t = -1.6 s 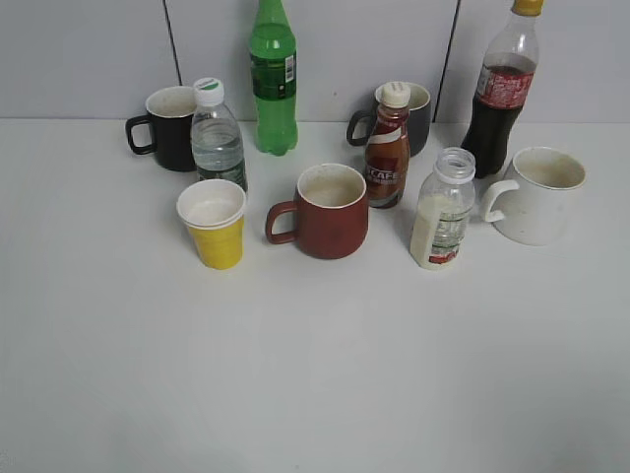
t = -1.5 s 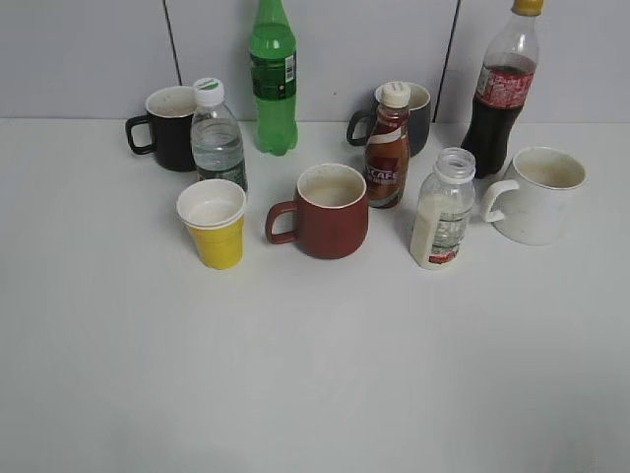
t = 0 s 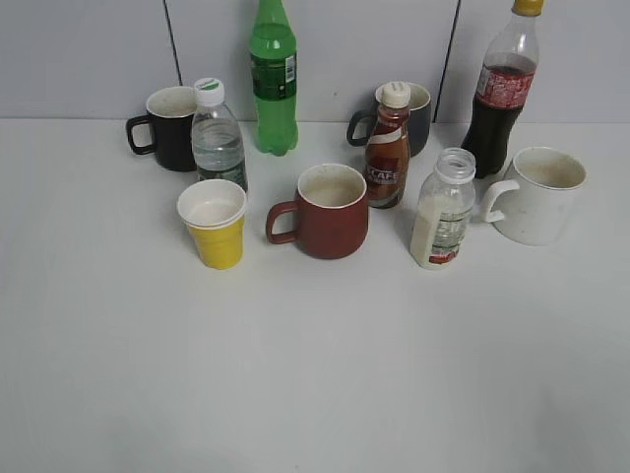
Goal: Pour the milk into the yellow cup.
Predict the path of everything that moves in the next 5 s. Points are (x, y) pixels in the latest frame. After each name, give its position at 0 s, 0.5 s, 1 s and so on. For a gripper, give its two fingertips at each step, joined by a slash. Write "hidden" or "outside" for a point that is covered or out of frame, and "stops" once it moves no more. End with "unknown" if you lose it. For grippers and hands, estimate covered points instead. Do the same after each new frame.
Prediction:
yellow paper cup: (214, 223) (214, 223) (214, 223) (215, 222) (218, 221) (226, 216) (234, 213) (238, 212) (239, 211) (233, 211) (210, 217)
robot's left gripper: outside outside outside/(26, 108) (132, 188)/(166, 206) (160, 221)/(198, 251) (199, 235)/(231, 264) (213, 222)/(244, 249) (227, 212)/(257, 238) (233, 211)/(261, 235) (247, 206)/(270, 227) (226, 216)/(238, 226)
robot's right gripper: outside outside (573, 103)/outside (485, 143)/(537, 135) (480, 172)/(529, 165) (480, 168)/(530, 160) (480, 167)/(530, 160) (480, 168)/(530, 160) (474, 183)/(522, 175) (475, 176)/(523, 168) (475, 176)/(523, 168)

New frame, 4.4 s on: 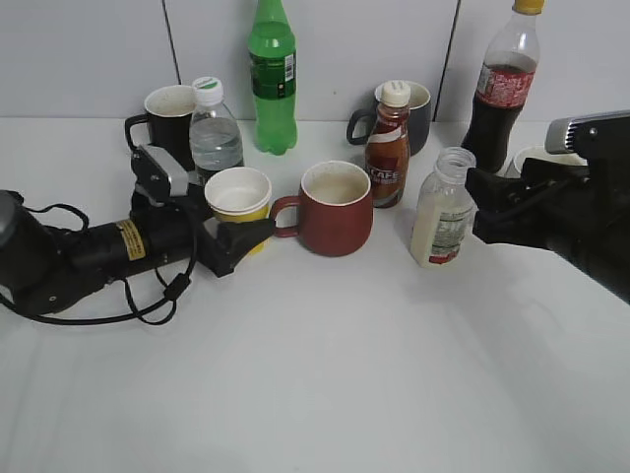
yellow paper cup: (239, 210) (216, 216) (203, 215) (201, 214) (202, 218) (203, 223) (206, 226) (212, 224) (241, 229) (268, 231) (296, 238)
clear milk bottle: (442, 210) (442, 210) (442, 210) (442, 210) (442, 210) (443, 209) (444, 204) (448, 190) (439, 141) (368, 135) (366, 144)
robot's left gripper: (243, 201)/(270, 225) (234, 211)/(247, 222) (217, 222)/(230, 234) (216, 209)/(232, 228) (217, 211)/(235, 233) (218, 219)/(236, 244) (220, 223)/(236, 248) (220, 222)/(237, 248) (256, 224)/(272, 252) (284, 228)/(300, 256) (310, 236)/(326, 266)
robot's right gripper: (475, 177)/(523, 169) (475, 176)/(523, 168) (470, 187)/(522, 178) (459, 229)/(513, 219) (447, 249)/(498, 238) (417, 234)/(464, 221) (418, 221)/(456, 212) (420, 220)/(453, 211) (406, 162)/(439, 141) (354, 154)/(375, 116) (352, 159)/(361, 115)

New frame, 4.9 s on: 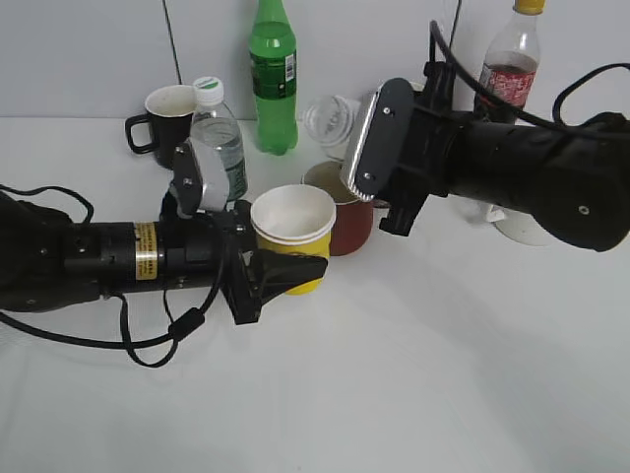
yellow paper cup: (294, 238) (300, 236) (305, 234) (307, 234) (308, 238) (309, 241) (310, 243) (310, 244) (310, 243) (305, 237) (287, 224)
clear milk bottle: (366, 143) (363, 146) (361, 147) (359, 143) (357, 143) (357, 142) (357, 141) (356, 140) (357, 140) (358, 137) (364, 121)
robot's left gripper: (306, 235)/(323, 265) (310, 234)/(327, 264) (319, 230)/(335, 261) (319, 230)/(335, 261) (322, 233)/(338, 265) (325, 240)/(338, 274) (325, 240)/(338, 274) (325, 240)/(338, 274) (325, 241)/(338, 274) (322, 232)/(337, 264) (302, 218)/(318, 247)
robot's right gripper: (351, 159)/(363, 115) (355, 158)/(357, 113) (354, 148)/(351, 104) (353, 140)/(348, 97) (354, 139)/(347, 96) (354, 138)/(346, 96) (355, 138)/(345, 96) (354, 136)/(345, 95) (354, 136)/(345, 95) (350, 138)/(349, 93) (349, 121)/(370, 79)

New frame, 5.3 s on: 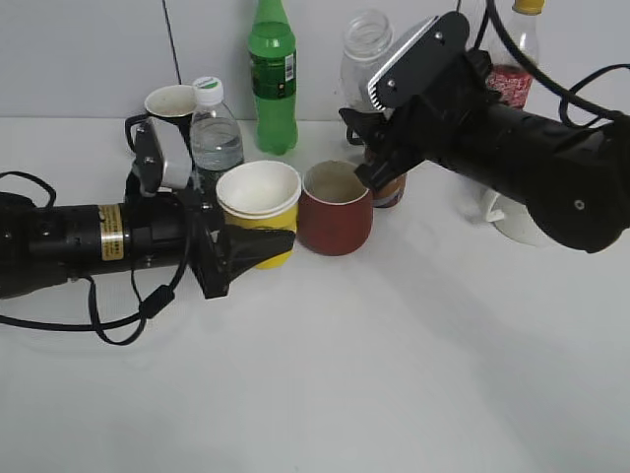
yellow paper cup: (260, 214) (211, 216) (194, 221) (197, 224) (202, 223) stops
clear milk bottle: (372, 95) (439, 136) (443, 168) (438, 181) (437, 182) (438, 186) (439, 191) (437, 207) (437, 214) stops
robot's left gripper: (274, 209)/(291, 236) (217, 213)/(235, 235) (200, 211)/(222, 230) (202, 225)/(224, 242) (204, 224)/(231, 246) (199, 227)/(229, 249) (184, 240)/(216, 264) (170, 241)/(202, 266) (131, 228)/(170, 250) (94, 215)/(140, 220) (40, 232)/(98, 240)
robot's right gripper: (353, 111)/(385, 80) (408, 156)/(444, 143) (410, 189)/(445, 175) (406, 204)/(440, 190) (406, 203)/(440, 189) (406, 203)/(440, 189) (408, 212)/(442, 197) (407, 232)/(438, 219) (404, 232)/(439, 218) (412, 241)/(450, 227) (450, 263)/(492, 253)

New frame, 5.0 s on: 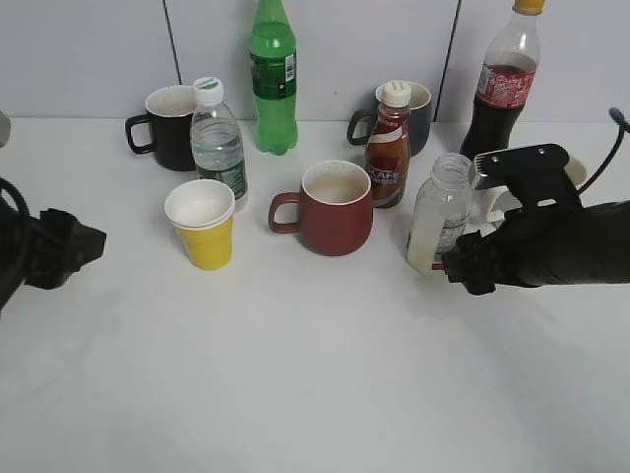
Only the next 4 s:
robot's left gripper: (40, 232)/(98, 240) outside outside outside outside outside outside stops
robot's right gripper: (450, 263)/(492, 253) (491, 303)/(540, 281) outside outside outside outside outside outside outside

